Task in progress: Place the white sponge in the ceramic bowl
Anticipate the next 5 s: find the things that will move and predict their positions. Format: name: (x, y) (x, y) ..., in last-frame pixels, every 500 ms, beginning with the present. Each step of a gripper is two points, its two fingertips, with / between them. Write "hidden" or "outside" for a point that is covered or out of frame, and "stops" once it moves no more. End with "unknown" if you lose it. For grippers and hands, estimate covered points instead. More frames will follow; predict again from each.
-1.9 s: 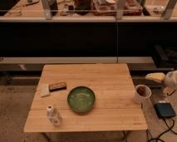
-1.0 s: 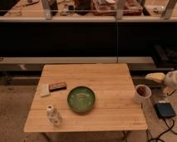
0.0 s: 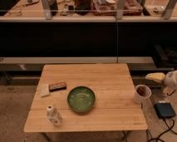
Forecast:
robot's right gripper: (163, 90)/(147, 78) (163, 90)/(147, 78) (142, 73)/(123, 68) (116, 77)/(95, 83) (115, 77)/(95, 83) (110, 73)/(90, 80) (81, 59)/(62, 69) (51, 65)/(33, 74) (47, 68)/(30, 77) (49, 76)/(32, 85) (49, 87)/(30, 94)

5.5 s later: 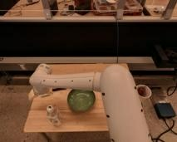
white sponge: (45, 90) (45, 90) (45, 90) (45, 90) (45, 90) (45, 90) (45, 90) (45, 90) (43, 91) (43, 92) (40, 92)
robot's right gripper: (50, 92)/(31, 98) (53, 90)/(34, 95) (52, 91)/(33, 97) (52, 90)/(35, 96) (52, 90)/(35, 95) (51, 89)/(34, 94) (50, 88)/(34, 94) (51, 88)/(35, 93) (48, 89)/(41, 92) (47, 90)/(42, 93) (45, 90)/(44, 91)

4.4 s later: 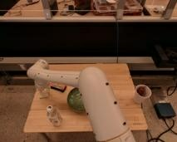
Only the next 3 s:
white sponge: (43, 92) (41, 92) (49, 91) (62, 92) (77, 101) (82, 101) (83, 101)
robot's right gripper: (48, 90)/(42, 93) (43, 90)/(42, 90) (52, 89)/(51, 89) (67, 91)/(66, 91) (84, 102)/(79, 102) (94, 102)/(78, 103) (93, 103)/(75, 102)

